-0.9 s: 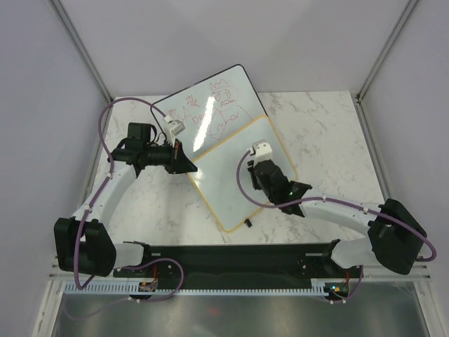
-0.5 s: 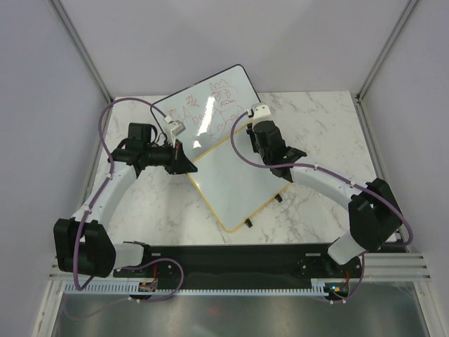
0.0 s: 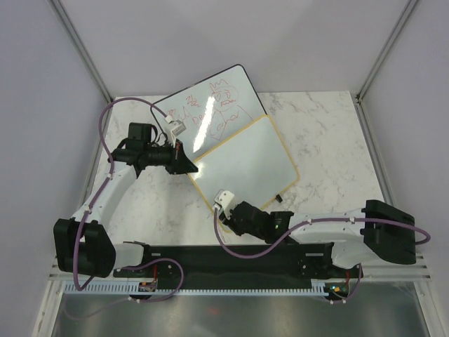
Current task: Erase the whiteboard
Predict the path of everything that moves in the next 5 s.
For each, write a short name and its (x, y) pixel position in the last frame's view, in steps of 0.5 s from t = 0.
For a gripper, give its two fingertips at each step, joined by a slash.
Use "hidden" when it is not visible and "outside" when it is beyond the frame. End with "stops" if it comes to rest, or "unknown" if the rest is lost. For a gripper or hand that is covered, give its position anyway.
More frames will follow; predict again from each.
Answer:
yellow and black eraser: hidden hidden (234, 209) (270, 176) hidden hidden (263, 170) (210, 191) hidden hidden hidden
robot's right gripper: (226, 220)/(229, 215) (240, 197)/(245, 193) (231, 222)/(235, 218) (269, 173)/(274, 173) (259, 163)/(265, 163) (266, 131)/(271, 132) (256, 166)/(262, 165) (218, 175)/(224, 172) (248, 133)/(254, 131) (230, 200)/(235, 197) (229, 201)/(234, 198)

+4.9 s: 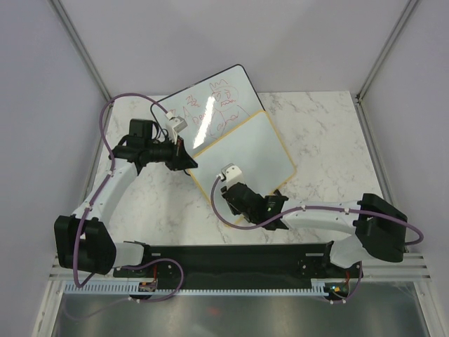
yellow and black eraser: hidden hidden hidden (234, 156) (286, 151) (318, 172) hidden (328, 188) stops
robot's left gripper: (196, 164)/(197, 164) (199, 162)/(199, 163) (200, 163)/(200, 163) (201, 162)/(201, 162) (201, 162)/(201, 162) (201, 162)/(201, 162) (202, 161)/(202, 161) (201, 160)/(202, 161) (196, 158)/(202, 164) (192, 151)/(203, 165) (149, 141)/(170, 152)
robot's right gripper: (229, 199)/(234, 196) (231, 212)/(235, 208) (288, 171)/(293, 171) (242, 159)/(247, 157) (287, 146)/(293, 147) (327, 165)/(331, 168) (324, 177)/(336, 185) (315, 167)/(335, 178) (311, 165)/(331, 175) (308, 164)/(329, 173) (311, 157)/(332, 166)

